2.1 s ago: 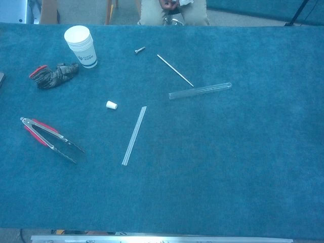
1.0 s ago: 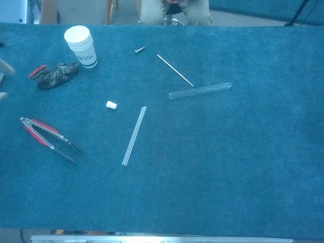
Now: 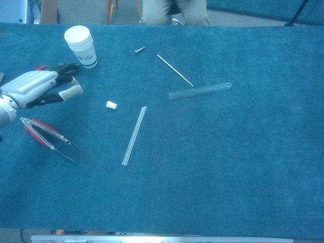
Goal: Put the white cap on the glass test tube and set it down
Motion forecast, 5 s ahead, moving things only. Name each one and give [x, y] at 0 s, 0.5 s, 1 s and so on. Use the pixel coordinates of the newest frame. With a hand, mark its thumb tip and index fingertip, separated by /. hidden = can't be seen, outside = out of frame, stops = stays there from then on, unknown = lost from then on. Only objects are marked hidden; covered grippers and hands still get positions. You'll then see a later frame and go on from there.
white cap: [112, 105] [112, 105] [112, 105] [112, 105] [114, 106] [116, 106] stops
left robot hand: [80, 88]/[82, 93] [91, 91]/[87, 95] [99, 94]/[95, 98] [107, 97]/[103, 101] [114, 97]/[109, 101] [118, 97]/[113, 101] [121, 97]/[115, 101] [119, 95]/[115, 97] [109, 115]/[118, 95] [115, 113]/[123, 97] [114, 113]/[120, 100]

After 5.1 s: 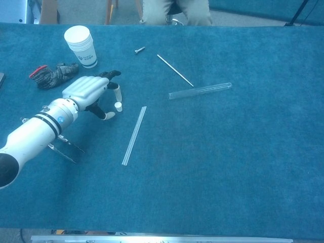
white cap: [118, 107] [118, 107] [118, 107] [113, 102] [105, 95] [69, 78] [44, 75] [32, 76] [26, 80] [28, 82] [30, 84]
left robot hand: [114, 113]/[120, 101] [117, 112]/[122, 102] [118, 110]/[122, 103] [114, 105]/[116, 99] [106, 98]/[108, 92] [70, 82]/[72, 74] [44, 79]/[47, 69] [33, 80]/[36, 71] [27, 84]/[30, 75] [28, 86]/[32, 76] [31, 88]/[34, 79]
right robot hand: outside outside outside outside outside [289, 72]/[278, 56] [251, 80]/[244, 69] [221, 89]/[215, 80] [208, 93]/[202, 86] [201, 95]/[195, 87] [201, 94]/[197, 89]

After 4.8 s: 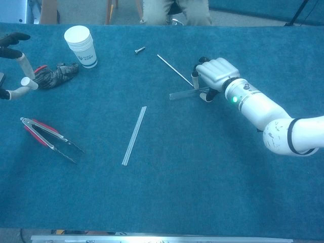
white cap: [29, 84] [31, 85] [30, 82] [17, 59] [18, 43] [15, 31] [24, 33] [40, 44] [48, 49] [55, 54] [55, 53]
glass test tube: [200, 92] [201, 92] [198, 89] [174, 79] [149, 71] [128, 69] [115, 71] [103, 76] [95, 77] [94, 76] [92, 76]
left robot hand: [30, 88]/[33, 78] [32, 89]/[35, 79] [30, 86]/[34, 77] [17, 63]/[21, 54] [18, 46]/[22, 37] [15, 35]/[18, 26] [25, 37]/[28, 28] [40, 47]/[43, 38] [48, 52]/[51, 43] [55, 57]/[58, 48] [55, 56]/[59, 48]
right robot hand: [200, 95]/[196, 89] [201, 94]/[197, 89] [198, 93]/[195, 87] [176, 83]/[173, 76] [152, 76]/[148, 69] [131, 75]/[129, 68] [117, 77]/[115, 70] [105, 81]/[103, 74] [98, 83]/[95, 76] [96, 82]/[94, 76] [95, 82]/[93, 76]

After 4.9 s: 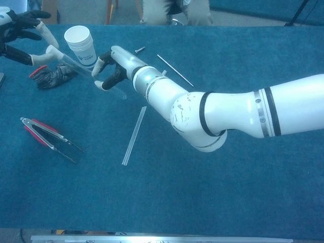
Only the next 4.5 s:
white cap: [55, 53] [59, 55] [57, 58] [62, 83] [96, 98] [107, 113] stops
glass test tube: [93, 76] [92, 76] [93, 76] [100, 79] [128, 85] [136, 95] [138, 100] stops
left robot hand: [55, 56]/[58, 48] [59, 57]/[62, 49] [57, 59]/[64, 44] [48, 61]/[58, 33] [20, 58]/[32, 24] [2, 56]/[13, 20] [0, 57]/[10, 22] [0, 57]/[6, 21] outside outside
right robot hand: [95, 83]/[93, 76] [94, 81]/[92, 75] [95, 81]/[93, 75] [104, 82]/[102, 74] [130, 88]/[128, 82] [136, 99]/[133, 93] [140, 102]/[132, 91] [161, 84]/[149, 61] [236, 58]/[224, 32] [314, 60]/[306, 27]

